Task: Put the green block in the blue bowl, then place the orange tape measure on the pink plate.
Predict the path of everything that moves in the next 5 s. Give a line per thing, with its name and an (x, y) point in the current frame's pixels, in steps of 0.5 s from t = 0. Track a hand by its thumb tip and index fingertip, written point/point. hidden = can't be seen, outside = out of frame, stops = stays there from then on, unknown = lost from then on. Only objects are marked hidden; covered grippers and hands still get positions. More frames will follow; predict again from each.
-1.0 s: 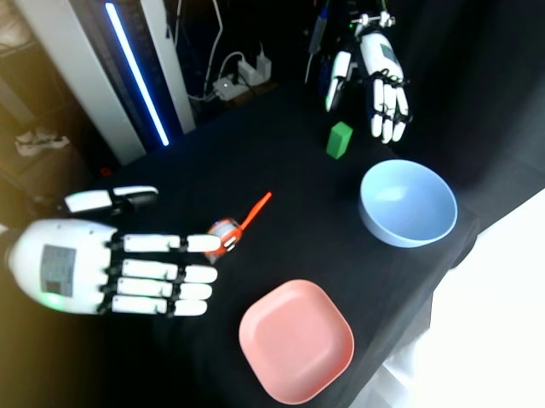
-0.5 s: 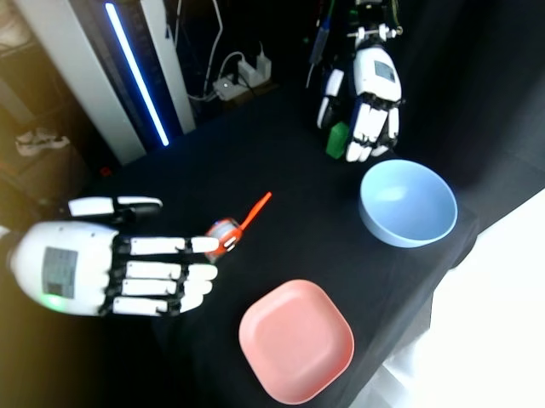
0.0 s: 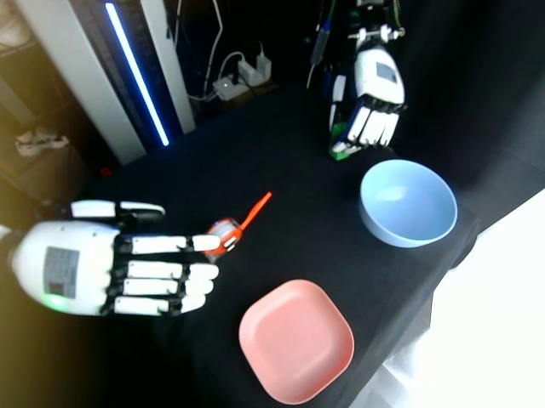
green block: (341, 141) (397, 141) (397, 191) (400, 218) (397, 214) stops
orange tape measure: (224, 237) (224, 237) (224, 237) (222, 236) (222, 236) (223, 241) (224, 250) (224, 258) (254, 303) (287, 327) (321, 344)
left robot hand: (163, 212)/(219, 242) (163, 216)/(219, 246) (167, 214)/(223, 245) (178, 199)/(238, 227) (195, 203)/(258, 222) (202, 215)/(265, 232) (201, 233)/(264, 253) (201, 251)/(263, 273) (233, 293)/(289, 326) (265, 306)/(346, 362) (276, 236)/(385, 295)
right robot hand: (331, 129)/(335, 150) (381, 128)/(391, 135) (381, 173)/(402, 193) (362, 166)/(415, 205) (330, 126)/(383, 153) (315, 109)/(369, 133) (309, 106)/(366, 134) (304, 104)/(364, 136) (303, 102)/(364, 136) (302, 101)/(365, 138) (307, 101)/(369, 134)

